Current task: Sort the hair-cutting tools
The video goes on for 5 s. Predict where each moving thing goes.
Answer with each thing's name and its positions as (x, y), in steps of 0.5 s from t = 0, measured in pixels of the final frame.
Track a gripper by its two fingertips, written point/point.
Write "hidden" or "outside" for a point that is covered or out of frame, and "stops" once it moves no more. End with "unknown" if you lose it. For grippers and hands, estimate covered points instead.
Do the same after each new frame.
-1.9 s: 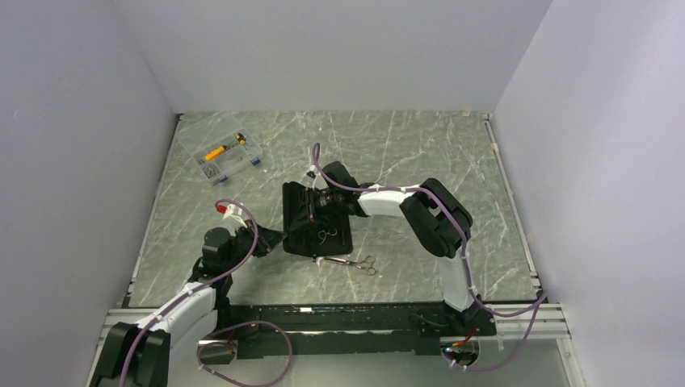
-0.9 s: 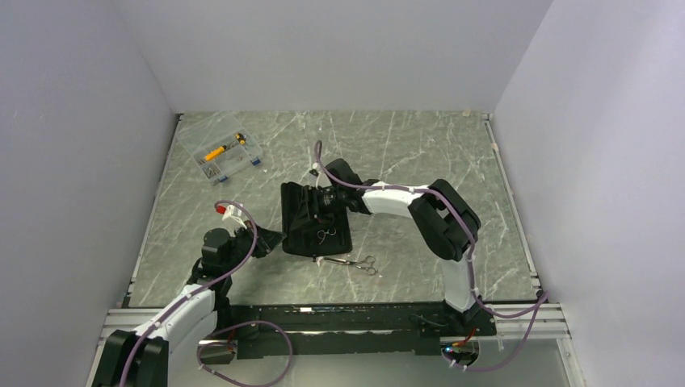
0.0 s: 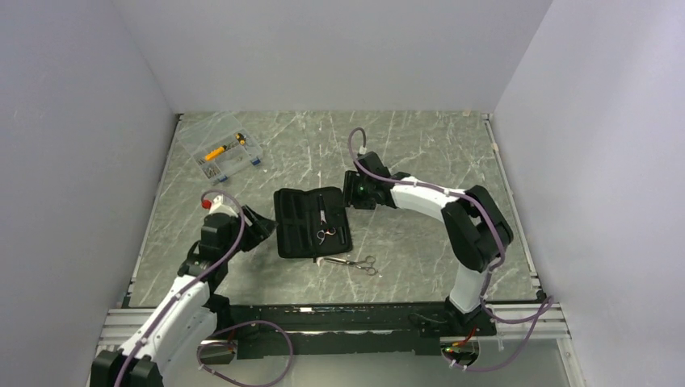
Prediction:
black zip tool case: (312, 222) (312, 222) (311, 219) (312, 218) (314, 220) (316, 220) (317, 220) (323, 219) (335, 214) stops
robot's left gripper: (262, 232)/(276, 223) (282, 207)/(293, 199) (288, 204)/(298, 197) (294, 194)/(303, 189) (292, 186)/(303, 181) (280, 199)/(293, 192) (273, 246)/(284, 240) (286, 235)/(297, 229) (299, 209)/(309, 204) (296, 196)/(308, 190) (279, 232)/(291, 227)
robot's right gripper: (341, 204)/(355, 206) (344, 201)/(349, 201) (350, 209)/(350, 209) (353, 217)/(353, 217) (353, 226)/(363, 228) (354, 199)/(369, 200) (349, 200)/(361, 200) (360, 208)/(361, 208) (373, 224)/(373, 224) (373, 228)/(383, 230) (366, 247)/(375, 246)

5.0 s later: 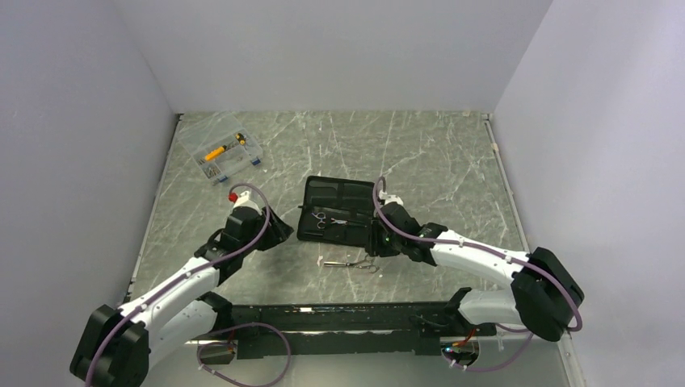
silver thinning shears: (351, 263) (352, 265) (353, 267) (353, 267) (353, 267) (353, 267) (353, 267) (353, 267) (352, 269) (357, 264) (362, 245)
robot's left gripper: (279, 234)/(291, 228) (281, 249)/(293, 244) (285, 249)/(297, 245) (285, 248)/(296, 244) (285, 248)/(296, 244) (284, 252)/(296, 247) (284, 251)/(296, 246) (284, 252)/(296, 247) (284, 252)/(296, 247) (284, 250)/(297, 246) (291, 229)/(304, 224)
robot's right gripper: (366, 249)/(376, 248) (360, 273)/(370, 271) (356, 273)/(367, 270) (348, 265)/(358, 259) (353, 269)/(362, 262) (364, 269)/(375, 263) (351, 269)/(361, 262) (347, 269)/(355, 262) (348, 269)/(350, 267) (351, 263)/(352, 262) (360, 245)/(361, 244)

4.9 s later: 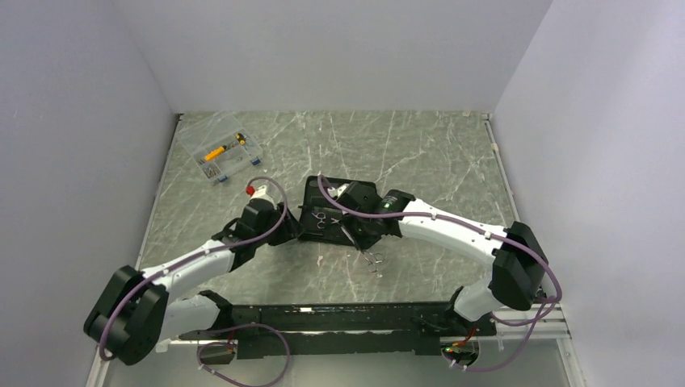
silver thinning shears: (362, 246) (362, 242) (365, 245) (367, 251) (365, 256) (368, 252) (374, 246) (384, 242) (393, 237) stops
robot's left gripper: (291, 231)/(303, 227) (290, 230)/(301, 228) (285, 228)/(291, 227) (288, 229)/(288, 229) (291, 234)/(291, 234) (296, 240)/(296, 240) (286, 236)/(298, 238) (291, 227)/(310, 230) (351, 227)/(364, 235) (364, 241)/(369, 245) (361, 250)/(365, 254)
robot's right gripper: (359, 246)/(360, 246) (359, 241)/(360, 240) (362, 244)/(363, 243) (366, 249)/(367, 249) (365, 261)/(366, 260) (369, 253)/(370, 252) (371, 249)/(371, 248) (383, 235)/(384, 234) (391, 233)/(392, 233) stops

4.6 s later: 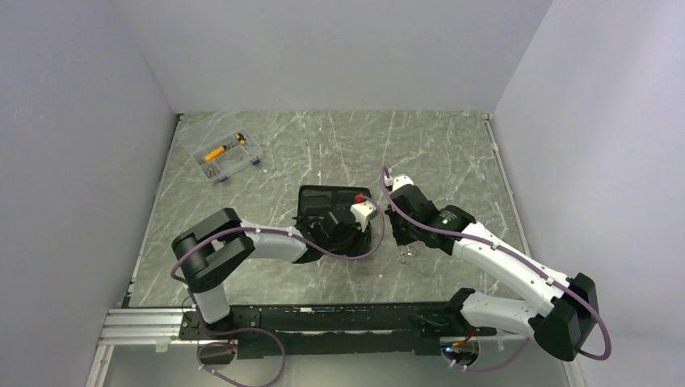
silver thinning shears: (399, 236) (397, 237) (390, 242) (364, 261) (358, 265) (357, 263) (353, 259) (346, 252) (342, 249) stops
robot's left gripper: (365, 243)/(370, 247) (355, 256)/(360, 260) (324, 228)/(344, 239) (281, 223)/(301, 219) (275, 233)/(293, 227) (270, 236)/(287, 228) (272, 235)/(289, 228) (276, 231)/(292, 226) (280, 230)/(295, 226) (283, 228)/(298, 225) (290, 230)/(301, 228)
robot's right gripper: (397, 233)/(398, 232) (394, 233)/(395, 232) (388, 239)/(389, 238) (365, 265)/(366, 264) (351, 263)/(352, 263) (353, 265)/(354, 264) (351, 258)/(352, 258) (346, 253)/(347, 252) (341, 250)/(341, 250) stops

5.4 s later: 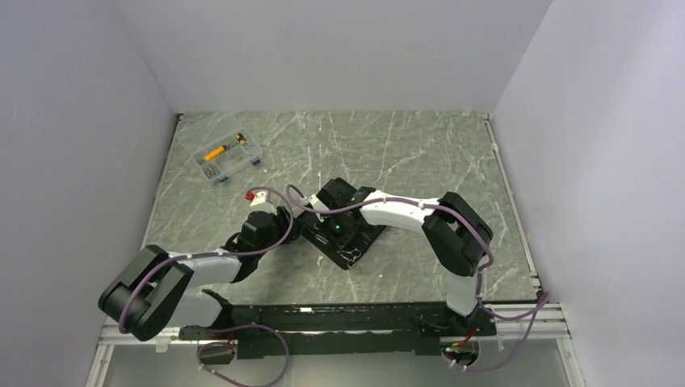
robot's right gripper: (335, 250)/(335, 249) (333, 249)/(333, 249) (333, 248)/(333, 247) (331, 247)/(332, 246) (329, 249)/(333, 244) (336, 247)/(344, 240) (348, 260)/(355, 254) (341, 260)/(347, 255) (335, 256)/(340, 251) stops

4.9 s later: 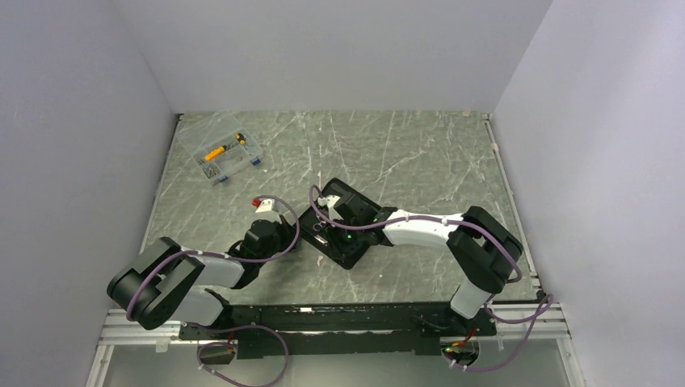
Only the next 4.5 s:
silver hair scissors: (330, 228) (330, 228) (331, 228) (331, 228) (331, 227) (330, 225) (330, 224) (330, 224) (331, 225) (349, 229)
silver thinning shears: (331, 245) (330, 243) (329, 242) (329, 242) (329, 241) (329, 240) (331, 239) (331, 239) (333, 239) (359, 240)
robot's left gripper: (301, 231)/(301, 231) (302, 232)/(302, 232) (302, 232)/(302, 232) (302, 232)/(302, 232) (302, 232)/(302, 232) (303, 235)/(303, 235) (289, 232)/(313, 231) (276, 219)/(298, 206) (297, 222)/(313, 214) (323, 244)/(335, 245)
robot's right gripper: (332, 256)/(338, 250) (338, 253)/(345, 247) (342, 255)/(347, 251) (339, 252)/(341, 250) (337, 250)/(341, 247) (340, 240)/(349, 234) (365, 234)/(382, 232) (366, 224)/(386, 224) (371, 232)/(390, 233) (380, 230)/(400, 235)

